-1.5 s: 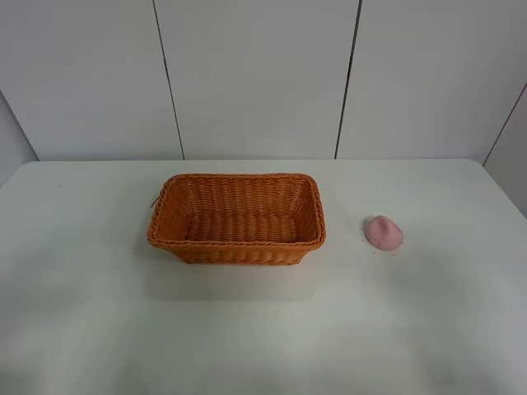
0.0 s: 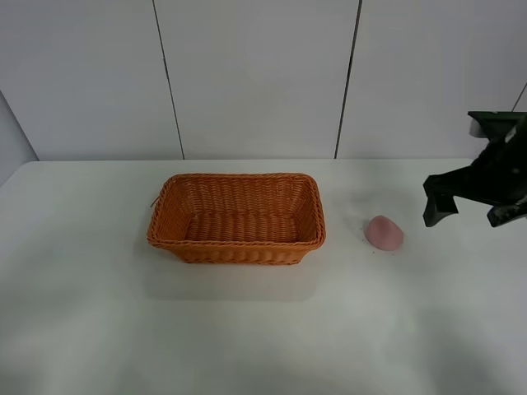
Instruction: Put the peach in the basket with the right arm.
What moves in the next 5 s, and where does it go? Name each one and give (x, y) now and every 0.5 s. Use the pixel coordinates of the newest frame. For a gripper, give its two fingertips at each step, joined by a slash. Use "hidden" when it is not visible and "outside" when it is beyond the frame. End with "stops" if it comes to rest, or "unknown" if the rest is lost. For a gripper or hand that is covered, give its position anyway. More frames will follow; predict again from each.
pink peach: (384, 233) (384, 233) (384, 233) (385, 234) (388, 232) (396, 199) (397, 144) (309, 161) (258, 182) (245, 207) (236, 225)
black robot gripper: (429, 226)/(493, 226) (393, 215)/(447, 213) (374, 207)/(424, 203) (371, 222)/(413, 217) (371, 239)/(402, 234) (389, 199)/(393, 205) (390, 145)/(394, 151) (302, 161)/(307, 167) (248, 175)/(263, 176) (231, 188)/(264, 177) (225, 189)/(273, 170)

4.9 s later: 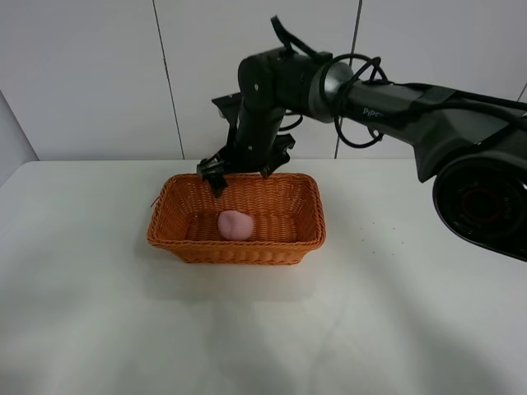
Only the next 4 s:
black robot gripper: (217, 197)/(265, 178) (248, 162)/(297, 147) (319, 139)/(368, 134) (372, 136)/(421, 137) (407, 154)/(467, 155) (478, 235)/(517, 235) outside outside outside

